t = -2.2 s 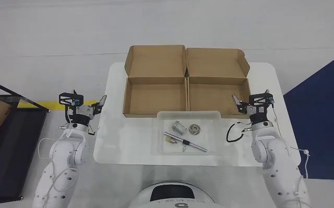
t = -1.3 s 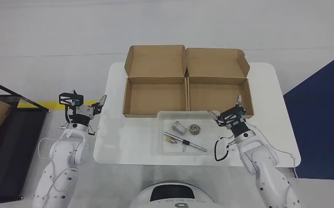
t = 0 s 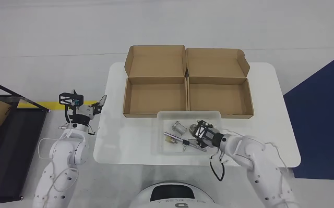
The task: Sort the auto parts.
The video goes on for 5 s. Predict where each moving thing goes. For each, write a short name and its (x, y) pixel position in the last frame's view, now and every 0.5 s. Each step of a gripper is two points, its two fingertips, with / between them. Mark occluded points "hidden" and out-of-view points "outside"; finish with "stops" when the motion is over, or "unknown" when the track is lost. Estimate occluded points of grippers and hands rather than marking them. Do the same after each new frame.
round metal flange hub: (195, 129) (195, 129) (195, 129) (194, 129) (194, 129) (196, 124) (205, 110) (208, 107) (212, 100) (219, 87) (230, 78)
right gripper: (188, 140)/(198, 122) (189, 136)/(198, 122) (190, 134)/(197, 123) (190, 133)/(197, 125) (191, 131)/(196, 125) (193, 126)/(198, 120) (204, 113)/(207, 106) (206, 110)/(209, 103) (211, 102)/(214, 96) (218, 89)/(221, 84) (229, 79)/(233, 74)

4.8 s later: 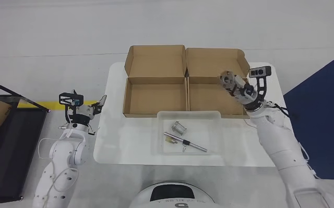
round metal flange hub: (226, 79) (237, 76) (244, 74) (235, 79) (231, 95) (228, 97) stops
right gripper: (224, 81)/(228, 75) (236, 76)/(240, 72) (244, 73)/(247, 70) (233, 78)/(237, 75) (229, 95)/(234, 92) (225, 98)/(232, 94) (220, 97)/(236, 92) (218, 108)/(237, 89) (217, 109)/(237, 90) (186, 138)/(198, 110) (176, 136)/(186, 117)

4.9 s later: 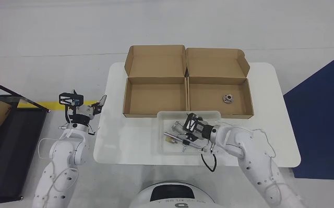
silver cylindrical housing: (179, 127) (179, 127) (182, 125) (185, 123) (208, 110) (218, 102) (219, 96) (235, 83) (252, 75) (234, 85) (216, 99)
right gripper: (176, 136)/(187, 115) (174, 133)/(182, 121) (178, 130)/(184, 120) (181, 127)/(187, 118) (205, 116)/(209, 106) (215, 107)/(219, 97) (218, 98)/(220, 91) (237, 83)/(236, 78) (254, 74)/(251, 70) (231, 85)/(235, 80) (212, 99)/(218, 94)

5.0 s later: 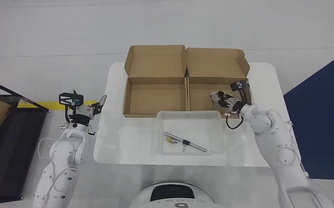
right gripper: (212, 99)/(218, 94) (212, 97)/(223, 92) (212, 111)/(221, 96) (207, 125)/(214, 105) (194, 138)/(199, 122) (184, 146)/(189, 132) (182, 146)/(186, 135) (182, 145)/(186, 136) (182, 143)/(185, 137) (182, 142)/(185, 136) (184, 139)/(187, 134)

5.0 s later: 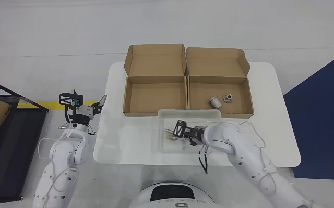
metal rod with black band: (186, 137) (192, 134) (193, 133) (194, 133) (194, 133) (194, 133) (194, 129) (197, 117) (207, 101) (218, 87) (222, 82)
small brass fitting: (172, 138) (173, 133) (174, 131) stops
small silver screw: (183, 142) (183, 142) (183, 142) (184, 141) (185, 135) (184, 133) stops
right gripper: (184, 139)/(187, 134) (188, 136)/(191, 130) (189, 134)/(192, 129) (189, 133)/(192, 129) (188, 133)/(192, 128) (189, 133)/(192, 128) (191, 131)/(193, 126) (195, 119)/(198, 115) (206, 104)/(208, 100) (217, 91)/(219, 87) (221, 85)/(223, 81)

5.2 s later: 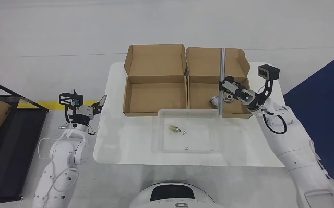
silver cylindrical housing: (216, 102) (216, 102) (216, 102) (216, 102) (216, 102) (216, 102) (216, 102) (221, 100) (224, 98) stops
metal rod with black band: (222, 82) (228, 77) (235, 74) (239, 73) (242, 73) (239, 82) (236, 90) (232, 92) (232, 94) (237, 96) (237, 96)
right gripper: (221, 85)/(223, 81) (228, 78)/(230, 74) (235, 76)/(236, 72) (239, 75)/(240, 71) (242, 75)/(243, 72) (238, 83)/(240, 80) (235, 91)/(237, 88) (232, 93)/(235, 89) (233, 93)/(237, 88) (241, 89)/(244, 84) (240, 88)/(242, 84)

